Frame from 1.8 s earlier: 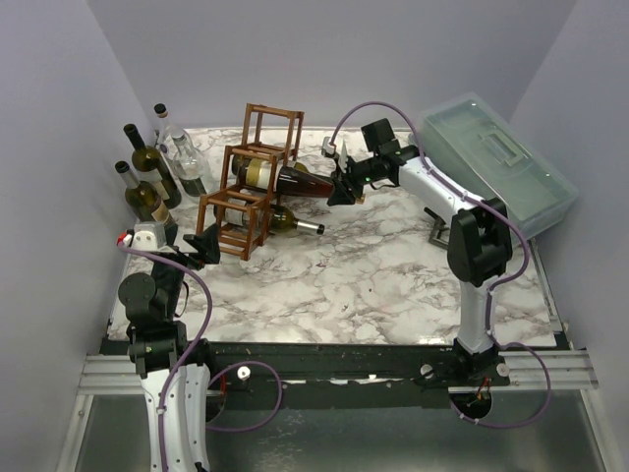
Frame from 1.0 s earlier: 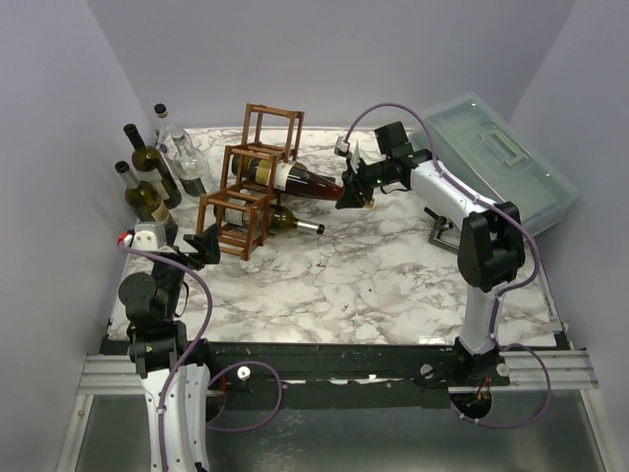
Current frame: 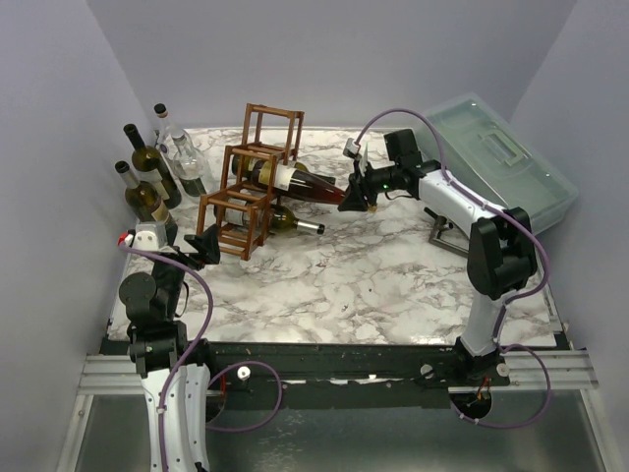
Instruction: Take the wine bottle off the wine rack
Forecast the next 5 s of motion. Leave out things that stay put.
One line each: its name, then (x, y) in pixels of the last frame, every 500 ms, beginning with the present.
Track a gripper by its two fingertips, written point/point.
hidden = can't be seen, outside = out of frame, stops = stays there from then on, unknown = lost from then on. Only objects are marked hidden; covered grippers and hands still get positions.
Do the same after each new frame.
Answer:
red wine bottle with gold foil: (303, 185) (300, 185) (300, 186) (300, 186) (300, 187) (300, 187) (300, 187) (301, 187) (303, 188) (310, 190) (317, 194)
robot's left gripper: (176, 224)/(214, 223) (183, 223)/(220, 225) (214, 223)/(242, 226) (261, 211)/(284, 204) (289, 205)/(315, 182) (297, 202)/(320, 178) (303, 203)/(323, 178) (305, 204)/(326, 180) (308, 204)/(328, 181) (312, 206)/(333, 183) (318, 208)/(339, 186)
robot's right gripper: (338, 206)/(340, 198) (334, 207)/(337, 201) (335, 210)/(338, 205) (334, 211)/(337, 206) (335, 211)/(338, 206) (335, 211)/(338, 206) (335, 211)/(339, 206) (336, 210)/(339, 206) (338, 210)/(341, 206) (342, 212)/(346, 208) (348, 216)/(352, 212)

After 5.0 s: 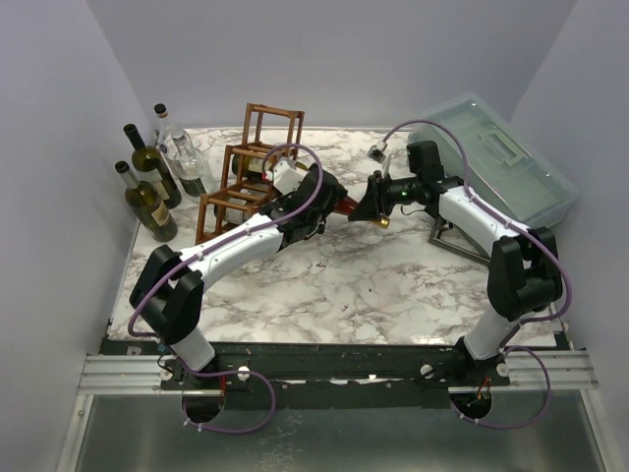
red wine bottle with gold foil: (317, 194) (324, 196) (335, 202) (348, 209) (367, 217) (380, 224) (386, 228) (392, 232) (395, 235) stops
robot's left gripper: (318, 208)/(339, 186) (323, 209)/(344, 187) (330, 214)/(351, 191) (343, 218)/(365, 196) (364, 227)/(387, 205) (378, 237)/(400, 214) (387, 246)/(407, 221) (393, 248)/(411, 222) (398, 253)/(416, 225) stops
robot's right gripper: (348, 216)/(352, 212) (353, 218)/(357, 214) (360, 224)/(364, 219) (375, 230)/(380, 225) (395, 240)/(400, 234) (409, 249)/(415, 241) (416, 253)/(422, 244) (422, 251)/(428, 242) stops

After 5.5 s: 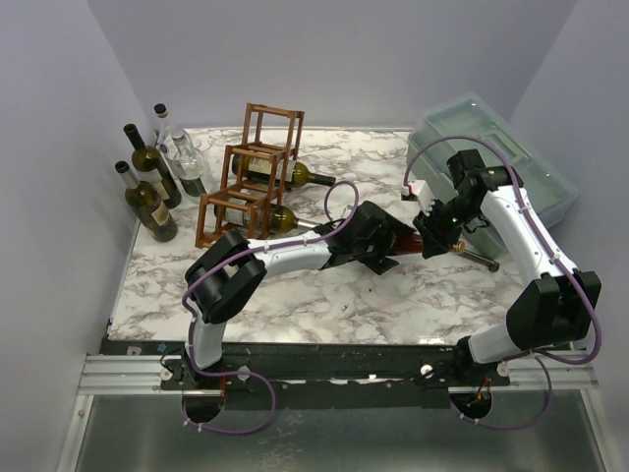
red wine bottle with gold foil: (392, 240) (390, 242) (386, 246) (384, 247) (384, 243) (387, 243) (397, 247) (402, 250) (401, 251) (399, 253) (398, 256)
robot's left gripper: (397, 261)/(413, 232) (396, 263)/(412, 234) (392, 265)/(409, 236) (393, 270)/(412, 240) (380, 272)/(397, 241) (355, 267)/(383, 253) (366, 273)/(378, 312) (396, 237)/(409, 271) (410, 237)/(421, 273) (418, 237)/(426, 265) (419, 240)/(426, 261)
robot's right gripper: (425, 254)/(429, 245) (424, 256)/(428, 246) (421, 258)/(425, 249) (418, 258)/(422, 249) (418, 256)/(422, 247) (421, 255)/(425, 245) (434, 256)/(436, 245) (439, 257)/(440, 246) (437, 258)/(438, 247) stops

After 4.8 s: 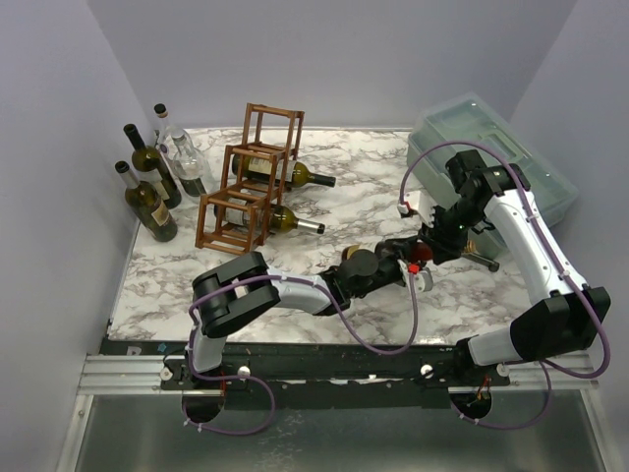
red wine bottle with gold foil: (398, 255) (397, 258) (391, 263) (386, 265) (381, 265) (380, 265) (379, 264) (390, 260) (396, 244) (399, 222) (398, 201)
robot's left gripper: (419, 240)/(425, 260) (418, 243)/(425, 264) (408, 247)/(417, 267) (402, 244)/(412, 264) (397, 242)/(409, 261) (395, 241)/(407, 259) (395, 240)/(408, 258) (396, 236)/(415, 259) (387, 225)/(412, 252) (359, 217)/(385, 242) (335, 224)/(362, 250)
robot's right gripper: (434, 260)/(436, 249) (434, 265)/(435, 254) (411, 250)/(416, 227) (424, 206)/(443, 197) (431, 210)/(453, 222) (424, 223)/(435, 236) (427, 223)/(432, 227) (429, 212)/(434, 215) (429, 185)/(436, 185) (412, 157)/(420, 156) (392, 133)/(400, 130)

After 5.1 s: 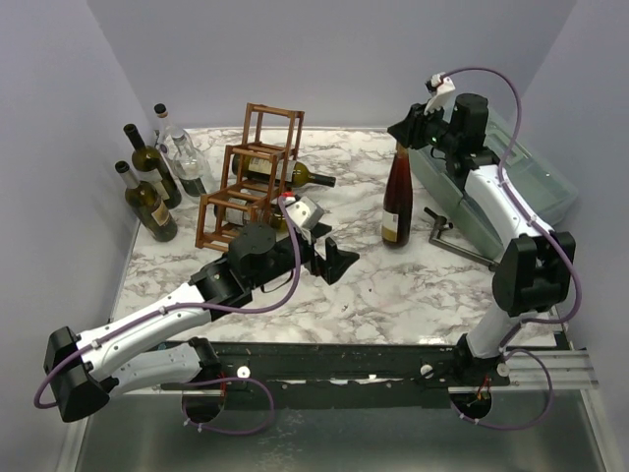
red wine bottle with gold foil: (398, 197) (393, 166) (389, 151) (386, 148) stops
robot's left gripper: (332, 228)/(358, 253) (324, 232)/(351, 256) (323, 232)/(350, 255) (321, 232)/(348, 256) (320, 234)/(348, 258) (319, 235)/(346, 259) (316, 236)/(343, 259) (309, 240)/(335, 264) (301, 242)/(330, 256) (300, 234)/(329, 221) (305, 242)/(331, 219)
robot's right gripper: (392, 127)/(399, 125) (395, 107)/(403, 104) (389, 95)/(397, 91) (382, 91)/(391, 86) (385, 90)/(394, 86) (387, 82)/(410, 72) (388, 78)/(421, 64) (386, 89)/(416, 75) (386, 107)/(415, 89) (398, 146)/(427, 122) (386, 249)/(398, 226)

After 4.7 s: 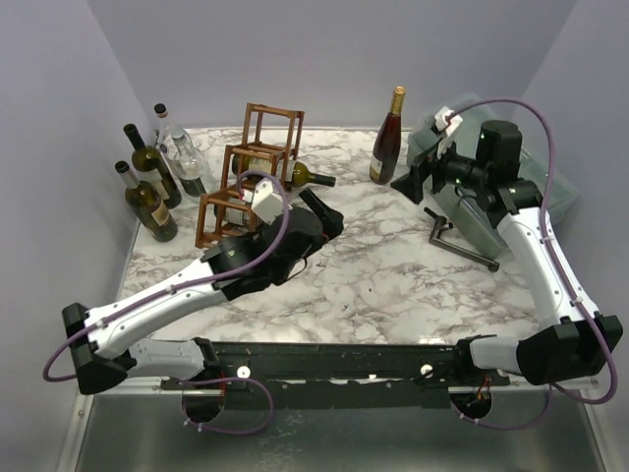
green bottle with silver neck: (264, 218) (264, 218) (264, 218) (264, 218) (264, 218) (264, 218) (266, 219) (272, 220) (287, 225) (305, 233) (313, 237)
robot's left gripper: (307, 235)/(338, 214) (300, 242)/(323, 217) (301, 239)/(316, 217) (301, 236)/(312, 217) (298, 235)/(306, 220) (298, 235)/(306, 221) (298, 236)/(305, 222) (299, 236)/(303, 227) (303, 245)/(308, 237) (308, 251)/(314, 243) (316, 257)/(323, 250)
robot's right gripper: (391, 184)/(413, 160) (385, 260)/(396, 238) (386, 258)/(397, 234) stops

